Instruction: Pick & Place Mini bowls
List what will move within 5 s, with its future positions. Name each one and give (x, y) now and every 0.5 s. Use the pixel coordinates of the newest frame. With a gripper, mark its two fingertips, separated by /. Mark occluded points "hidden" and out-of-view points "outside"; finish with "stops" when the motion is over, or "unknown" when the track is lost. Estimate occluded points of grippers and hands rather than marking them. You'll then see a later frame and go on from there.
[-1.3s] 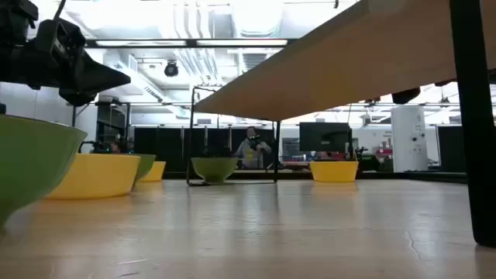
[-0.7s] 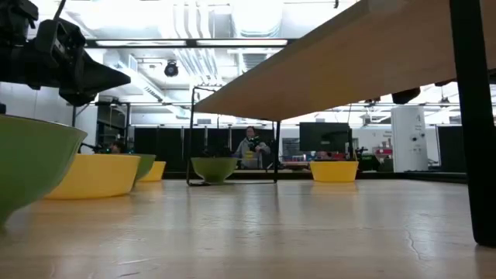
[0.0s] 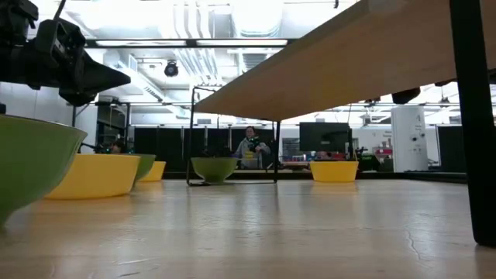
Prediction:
small yellow bowl: (334, 171) (334, 171) (334, 171) (334, 171) (334, 171) (334, 171) (334, 171) (334, 171) (334, 171) (340, 147) (346, 122)
robot's right gripper: (378, 58)/(378, 58) (379, 58)/(378, 58) (375, 49)/(375, 49) (366, 46)/(366, 46) (358, 71)/(358, 80) (355, 85)/(361, 98) (364, 92)/(371, 99) (346, 132)/(354, 137) (345, 157)/(352, 159) (347, 171)/(353, 172) (354, 161)/(354, 161)

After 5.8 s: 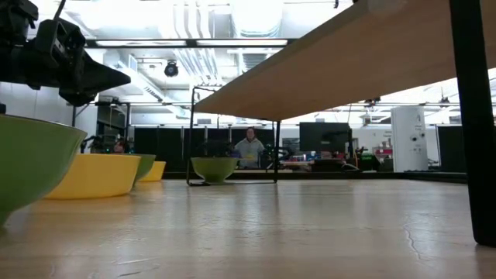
small yellow bowl: hidden (347, 11) (353, 17) stops
small yellow bowl: (87, 176) (87, 176) (87, 176) (87, 176) (87, 176) (87, 176) (87, 176) (87, 176) (86, 176) (88, 171) (113, 133)
robot's left gripper: (129, 87)/(129, 87) (129, 87)/(129, 87) (129, 85)/(129, 85) (130, 76)/(130, 76) (131, 80)/(131, 77) (129, 80)/(131, 64) (110, 91)/(116, 78) (101, 125)/(107, 117) (87, 152)/(92, 147) (71, 171)/(73, 169) (106, 120)/(106, 120)
robot's right gripper: (366, 61)/(366, 61) (366, 33)/(366, 33) (378, 49)/(378, 50) (376, 52)/(376, 52) (375, 49)/(376, 58) outside/(329, 11) outside/(314, 9) outside/(308, 6) outside/(308, 6) outside/(307, 5) outside

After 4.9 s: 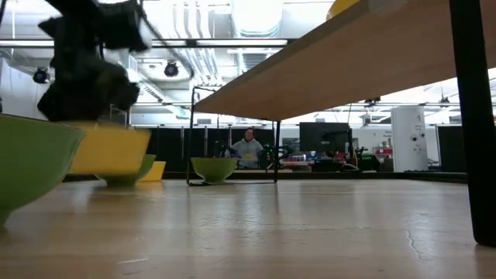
small yellow bowl: (100, 150) (166, 64) (215, 5) (232, 2) (236, 0) hidden hidden hidden hidden (348, 2) (350, 8)
robot's left gripper: (90, 141)/(90, 141) (172, 41)/(172, 41) (201, 4)/(201, 4) outside outside outside outside outside outside stops
robot's right gripper: outside outside outside outside outside outside outside outside outside (372, 26)/(372, 26) (376, 33)/(376, 34)

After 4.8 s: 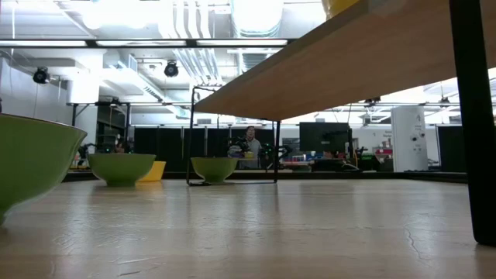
small yellow bowl: (143, 171) (143, 171) (143, 171) (143, 171) (143, 171) (143, 171) (143, 171) (145, 164) (167, 115) (195, 58) hidden
robot's left gripper: outside outside outside (182, 45)/(188, 41) (172, 98)/(179, 98) (162, 137)/(169, 139) (151, 160)/(158, 162) (152, 168)/(152, 168) (186, 103)/(186, 103) outside outside
robot's right gripper: (372, 30)/(372, 30) (370, 20)/(371, 33) outside outside outside outside outside outside outside outside outside

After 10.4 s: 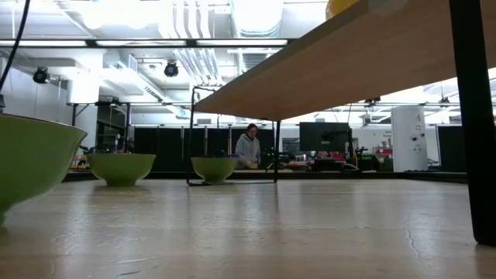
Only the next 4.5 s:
small yellow bowl: hidden hidden (327, 3) (338, 6) (339, 6) (345, 6) (353, 6) (358, 6) stops

